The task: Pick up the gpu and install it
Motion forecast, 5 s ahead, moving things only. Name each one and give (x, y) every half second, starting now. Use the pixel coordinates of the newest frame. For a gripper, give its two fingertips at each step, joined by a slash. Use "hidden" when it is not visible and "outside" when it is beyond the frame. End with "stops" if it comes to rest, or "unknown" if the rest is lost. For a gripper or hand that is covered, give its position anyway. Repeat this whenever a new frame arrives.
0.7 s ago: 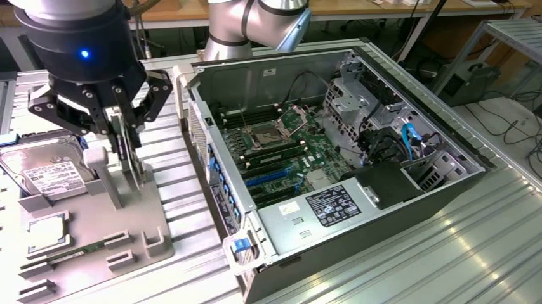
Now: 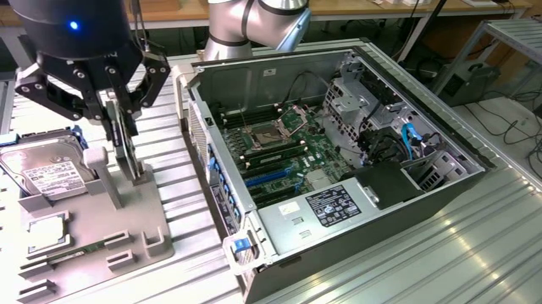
graphics card: (124, 139) (119, 127) (115, 118) (112, 112) (123, 109) (137, 106) (147, 104) (160, 102) (173, 101) (188, 99) (198, 98)
gripper: (131, 131)/(115, 135) (128, 122)/(111, 125) (125, 111)/(107, 114) (124, 109)/(107, 113) (136, 107)/(119, 111) (146, 106)/(130, 109) (156, 104)/(140, 107) (169, 102)/(153, 105) (182, 100)/(166, 103) (191, 98)/(176, 101) (203, 96)/(189, 99)

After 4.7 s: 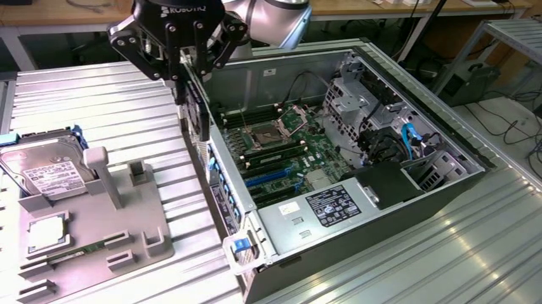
graphics card: (194, 99) (201, 98) (208, 97) (215, 96) (217, 96) (217, 96) (223, 96) (231, 95) (245, 95) (258, 94) (271, 94)
gripper: (197, 97)/(182, 100) (208, 95)/(194, 98) (214, 94)/(200, 97) (215, 94)/(201, 97) (215, 94)/(201, 97) (216, 93)/(202, 97) (221, 93)/(207, 95) (231, 94)/(217, 97) (243, 94)/(230, 96) (256, 92)/(244, 95) (269, 91)/(257, 94)

